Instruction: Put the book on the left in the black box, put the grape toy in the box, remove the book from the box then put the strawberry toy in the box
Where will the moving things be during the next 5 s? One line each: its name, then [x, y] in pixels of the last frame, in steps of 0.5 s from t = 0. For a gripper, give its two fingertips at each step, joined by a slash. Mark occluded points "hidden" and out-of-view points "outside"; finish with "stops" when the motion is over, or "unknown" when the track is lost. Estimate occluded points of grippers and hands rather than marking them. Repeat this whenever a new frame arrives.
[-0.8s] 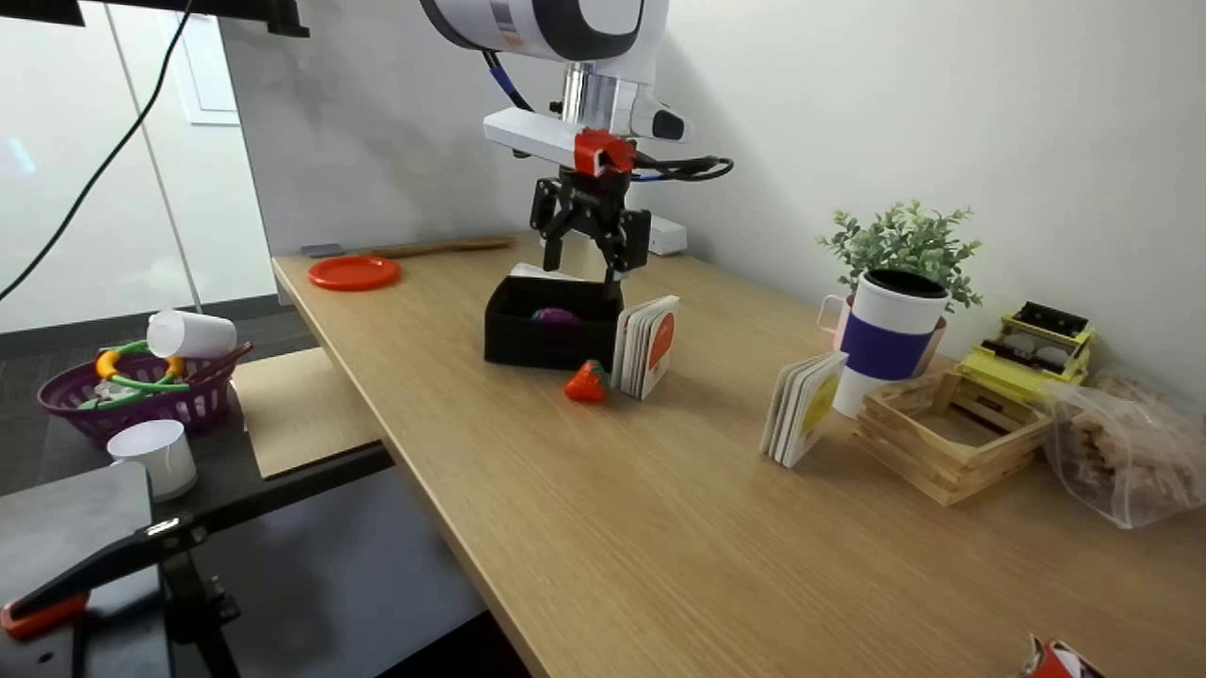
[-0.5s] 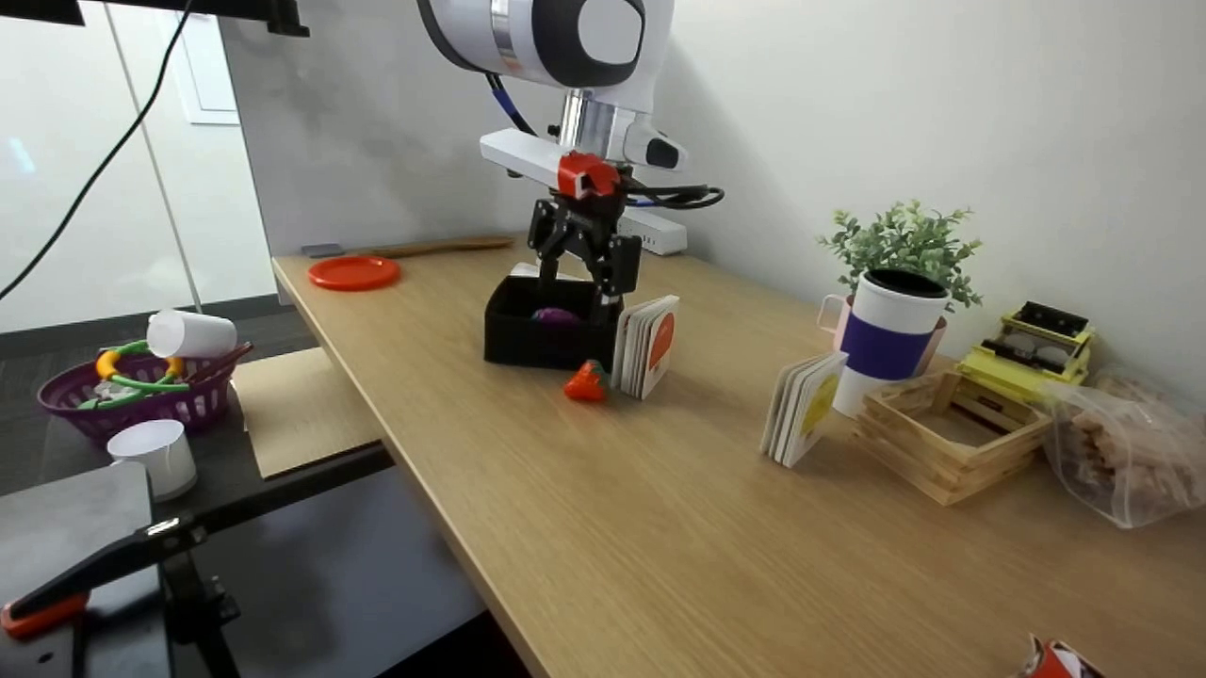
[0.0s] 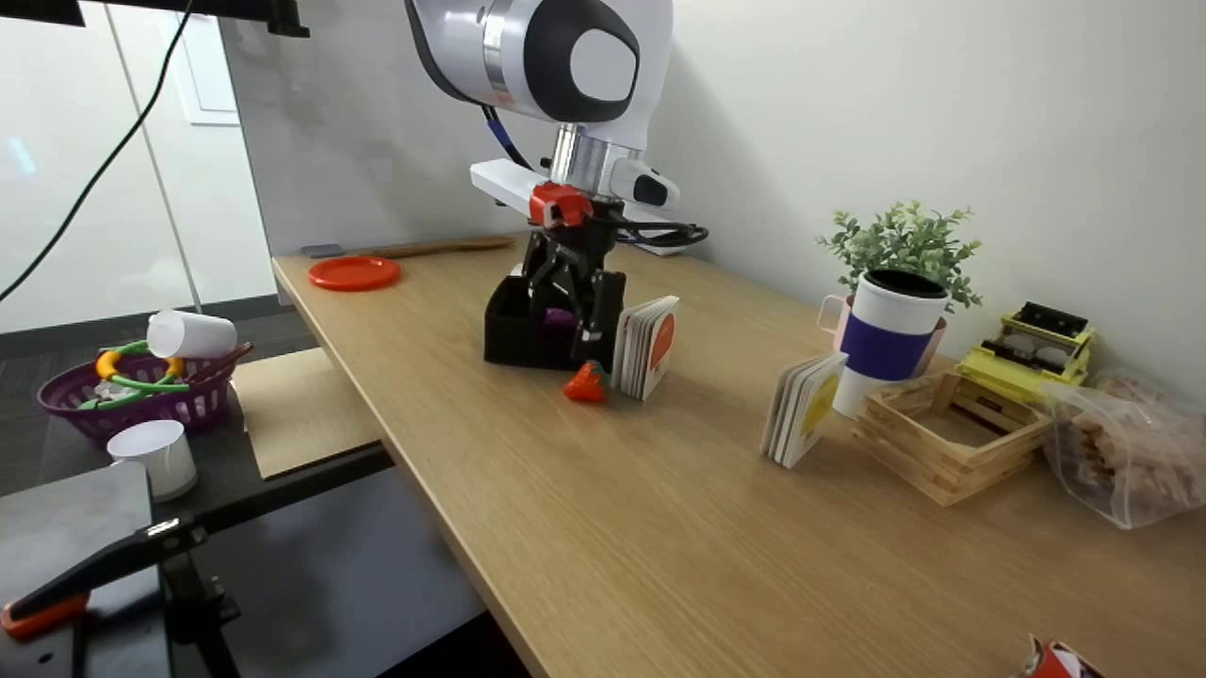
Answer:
gripper: [580, 355]/[538, 322] [573, 368]/[536, 332] [570, 375]/[535, 337] [570, 367]/[533, 331] [570, 352]/[530, 319] [577, 321]/[536, 296] [569, 356]/[516, 327] [572, 391]/[499, 364] [596, 377]/[530, 351] [598, 390]/[534, 361] [616, 390]/[554, 361]

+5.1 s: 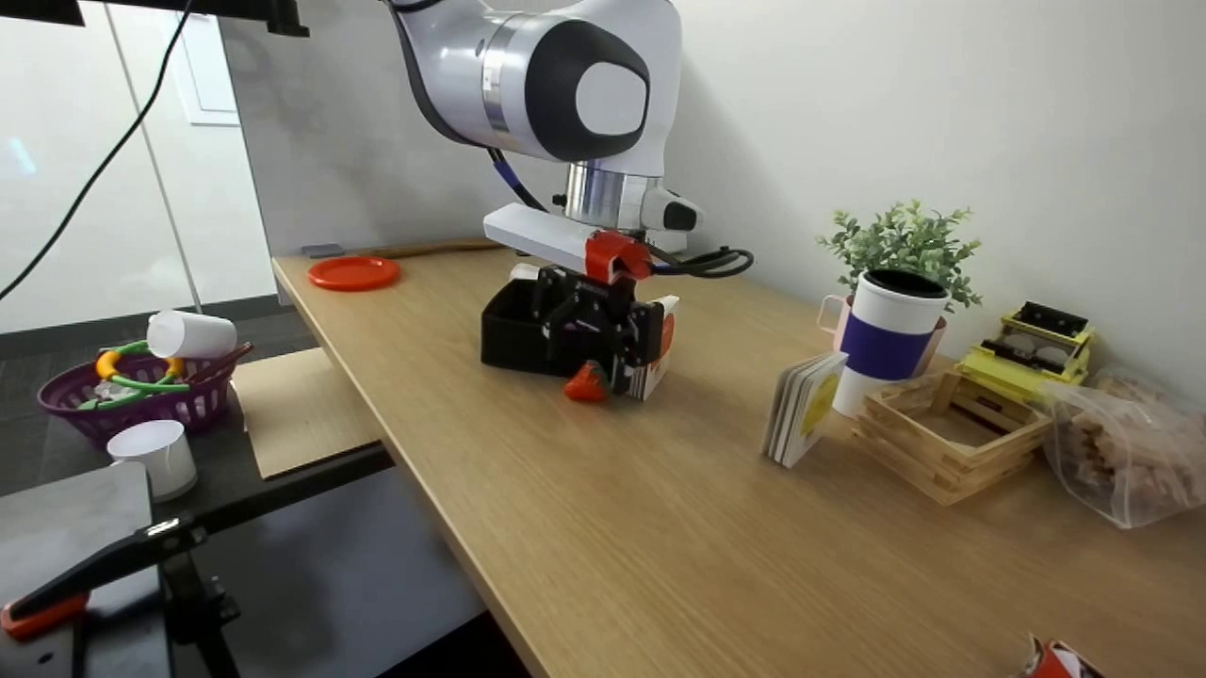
red strawberry toy: [586, 382] [586, 382] [586, 382] [586, 381] [585, 379] [584, 379] [566, 372] [554, 355] [561, 311] [570, 281] [558, 278]
gripper: [618, 390]/[557, 361] [630, 390]/[569, 360] [630, 401]/[570, 370] [622, 398]/[573, 372] [608, 387]/[579, 372] [607, 387]/[579, 372] [591, 383]/[565, 367] [579, 362]/[552, 349] [584, 311]/[555, 304] [594, 280]/[566, 273] [578, 276]/[552, 262]

